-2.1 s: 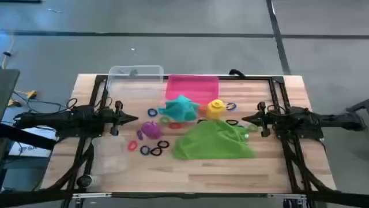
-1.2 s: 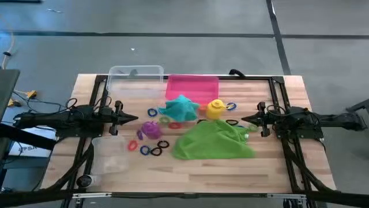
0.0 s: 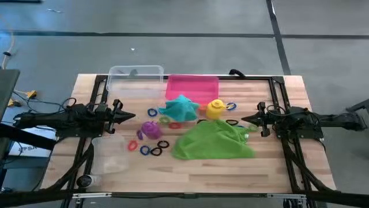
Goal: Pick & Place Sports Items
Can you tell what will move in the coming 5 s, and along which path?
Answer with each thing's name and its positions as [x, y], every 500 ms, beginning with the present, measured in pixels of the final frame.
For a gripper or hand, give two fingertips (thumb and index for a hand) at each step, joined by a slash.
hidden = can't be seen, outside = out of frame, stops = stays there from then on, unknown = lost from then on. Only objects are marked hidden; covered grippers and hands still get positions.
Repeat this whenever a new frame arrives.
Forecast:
teal cloth: [179, 109] [179, 109] [179, 109] [179, 109] [179, 109] [179, 109] [180, 109] [180, 108] [179, 108] [180, 105] [182, 100]
left gripper: [135, 114]/[135, 116] [138, 110]/[139, 113] [146, 106]/[147, 112] [157, 103]/[156, 109] [166, 100]/[164, 106] [169, 100]/[167, 106] [169, 103]/[168, 108] [169, 103]/[169, 107] [170, 101]/[170, 103] [172, 97]/[172, 99] [175, 90]/[175, 92]

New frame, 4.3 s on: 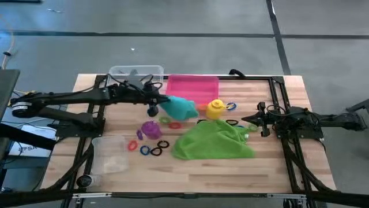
teal cloth: [179, 107] [181, 102] [184, 96] [187, 91] [202, 85] [201, 80] [194, 86] [195, 89] [194, 91] stops
left gripper: [170, 99]/[170, 101] [174, 93]/[174, 95] [178, 87]/[178, 88] [182, 80]/[182, 82] [198, 75]/[198, 77] [195, 73]/[194, 75] [192, 79]/[191, 80] [188, 82]/[187, 84] [182, 78]/[187, 86] [182, 76]/[192, 84] [182, 72]/[196, 83]
human hand: outside outside outside outside outside [165, 202]/[148, 206] [174, 202]/[160, 205] [178, 206]/[165, 207] outside outside outside

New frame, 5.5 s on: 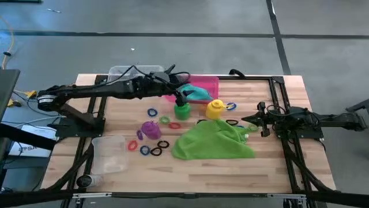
left gripper: [183, 79]/[194, 91] [193, 98]/[198, 109] [181, 115]/[183, 128] [170, 121]/[173, 138] [170, 128]/[170, 144] [166, 128]/[165, 144] [166, 132]/[164, 147] [165, 136]/[164, 149] [165, 139]/[163, 149] [164, 141]/[164, 149] [168, 141]/[167, 147]

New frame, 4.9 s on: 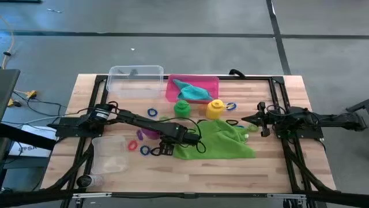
black hair tie: hidden hidden hidden hidden hidden [182, 121] [176, 109] [152, 120] [128, 132] [108, 147] [108, 148]
left gripper: [168, 140]/[167, 147] [167, 142]/[167, 147] [167, 144]/[167, 147] [170, 140]/[170, 142] [174, 133]/[174, 135] [181, 118]/[181, 121] [175, 106]/[175, 109] [152, 118]/[151, 120] [128, 129]/[127, 132] [108, 144]/[107, 146] [108, 145]/[106, 147]

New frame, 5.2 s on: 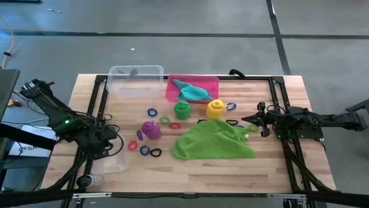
black hair tie: [108, 147] [118, 144] [118, 144] hidden hidden [118, 144] stops
left gripper: [109, 144]/[107, 146] [113, 142]/[107, 148] [117, 140]/[111, 148] [131, 132]/[128, 143] [134, 128]/[135, 139] [138, 123]/[140, 135] [148, 121]/[148, 135] [155, 121]/[156, 135] [155, 122]/[153, 134] [155, 122]/[153, 133] [153, 118]/[151, 128]

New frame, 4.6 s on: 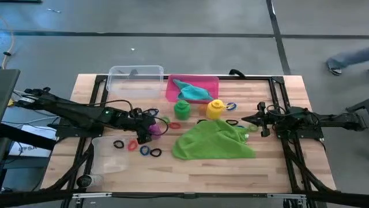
purple bottle: [151, 130] [153, 125] [155, 120] [160, 96] [150, 88] [137, 84] [126, 81] stops
left gripper: [155, 122]/[153, 132] [153, 116]/[151, 127] [150, 110]/[149, 121] [155, 87]/[153, 99] [145, 80]/[146, 90] [133, 76]/[138, 85] [122, 75]/[131, 81] [122, 78]/[132, 82] [122, 78]/[135, 83] [119, 77]/[137, 83] [118, 74]/[134, 80]
human hand: outside outside outside outside outside outside outside [75, 196]/[63, 205] [82, 192]/[70, 201] [80, 191]/[67, 200] [66, 199]/[59, 207]

